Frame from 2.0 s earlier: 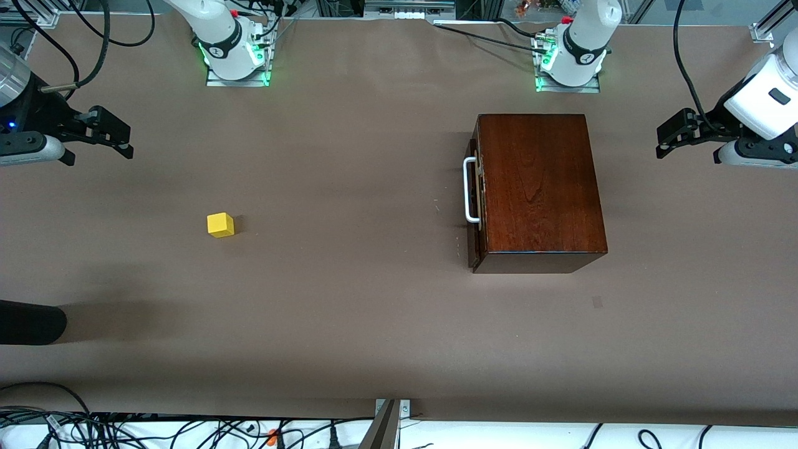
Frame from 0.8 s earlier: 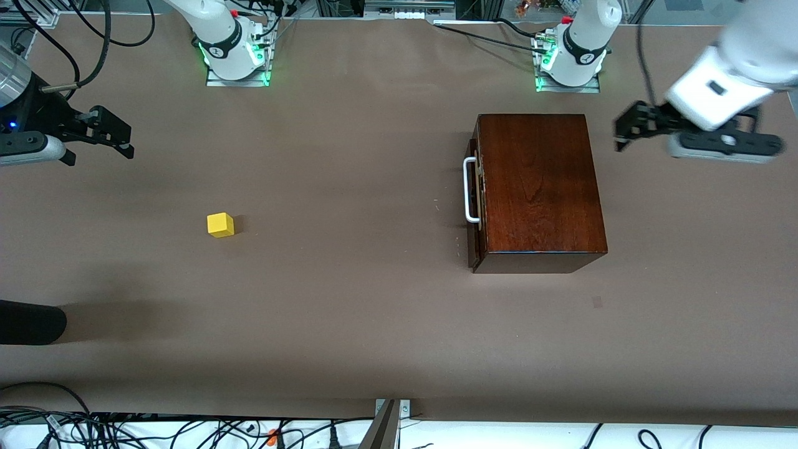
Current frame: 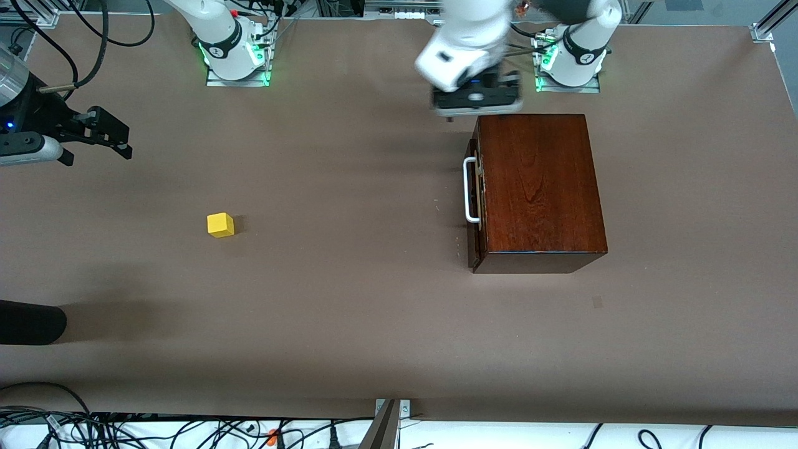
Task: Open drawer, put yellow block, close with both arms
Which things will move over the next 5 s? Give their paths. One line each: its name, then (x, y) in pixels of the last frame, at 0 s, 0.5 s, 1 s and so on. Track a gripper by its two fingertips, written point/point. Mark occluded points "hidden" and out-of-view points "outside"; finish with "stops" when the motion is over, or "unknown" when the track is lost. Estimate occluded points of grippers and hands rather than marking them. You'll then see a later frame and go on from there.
wooden drawer with white handle: (530, 193) (530, 193) (530, 193) (530, 193) (530, 193) (530, 193) (527, 193) (508, 193) (493, 193) (479, 193) (472, 193)
robot's left gripper: (449, 118)/(495, 115) (416, 151)/(455, 147) (421, 176)/(457, 171) (434, 185)/(469, 181) (438, 193)/(471, 189) (438, 194)/(471, 191) (434, 196)/(467, 192) (411, 192)/(444, 188) (397, 193)/(430, 188) (381, 193)/(414, 188) (366, 195)/(400, 191)

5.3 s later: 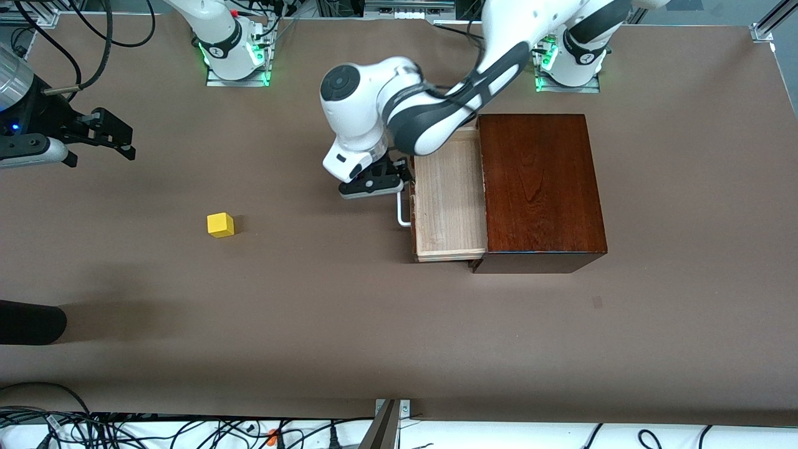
yellow block: (221, 224) (221, 224) (221, 224) (221, 224) (221, 224) (221, 224) (221, 224) hidden hidden (415, 182) (433, 171)
robot's left gripper: (365, 191)/(401, 186) (442, 169)/(490, 163) (567, 188)/(616, 181) (619, 191)/(667, 189) (647, 173)/(694, 174) (653, 157)/(702, 160) (658, 155)/(709, 158) stops
robot's right gripper: (78, 162)/(131, 156) (98, 181)/(148, 175) (138, 208)/(181, 202) (171, 238)/(209, 233) (192, 237)/(226, 232) (203, 229)/(234, 225) (208, 233)/(227, 229) (235, 243)/(255, 234) (347, 221)/(361, 204) (413, 190)/(422, 170) (432, 177)/(436, 159)

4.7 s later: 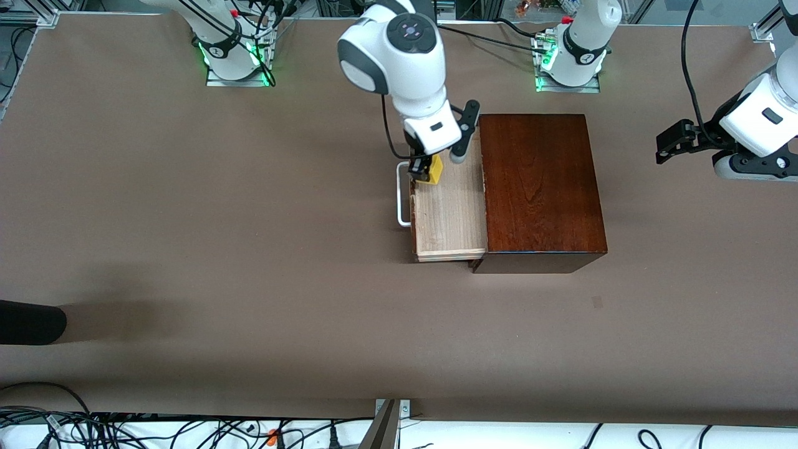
robot's left gripper: (660, 158)/(712, 161) (659, 158)/(712, 161) (658, 158)/(710, 161) (657, 158)/(710, 161) (656, 158)/(709, 161) (646, 156)/(699, 161) (616, 145)/(670, 156) (499, 95)/(544, 120) (395, 82)/(416, 118) (385, 117)/(377, 150) (391, 154)/(382, 185)
robot's right gripper: (424, 181)/(431, 161) (436, 179)/(438, 161) (434, 186)/(436, 168) (432, 188)/(433, 171) (434, 195)/(436, 169) (408, 187)/(422, 152) (229, 157)/(274, 121) (93, 158)/(151, 121) (66, 152)/(119, 121) (98, 164)/(148, 148) (104, 163)/(154, 154)

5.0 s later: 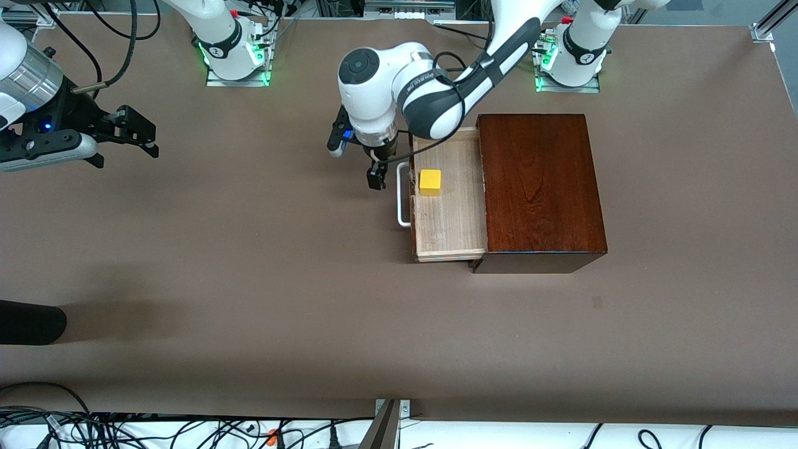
yellow block: (430, 182) (430, 182) (432, 181) (457, 180) hidden hidden hidden hidden hidden hidden hidden
wooden drawer with white handle: (466, 193) (466, 193) (468, 193) (492, 193) (510, 193) (527, 193) stops
robot's left gripper: (392, 156)/(383, 187) (400, 166)/(392, 198) (408, 167)/(402, 199) (434, 170)/(432, 204) (453, 174)/(454, 209) (472, 175)/(473, 210) (476, 175)/(479, 210) (444, 170)/(455, 203) (433, 157)/(459, 184) (499, 165)/(547, 183) (576, 166)/(633, 172)
robot's right gripper: (104, 163)/(154, 154) (86, 162)/(138, 155) stops

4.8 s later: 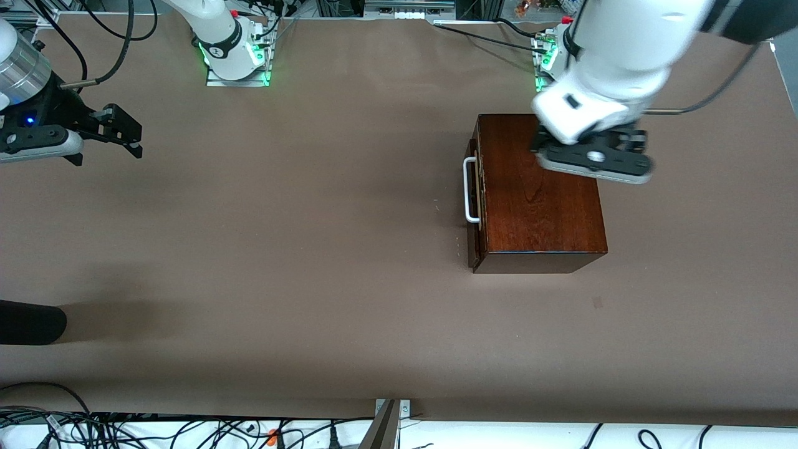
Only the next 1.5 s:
robot's left gripper: (546, 163)/(602, 173) (624, 170)/(679, 171) (653, 171)/(705, 174) (651, 163)/(703, 167)

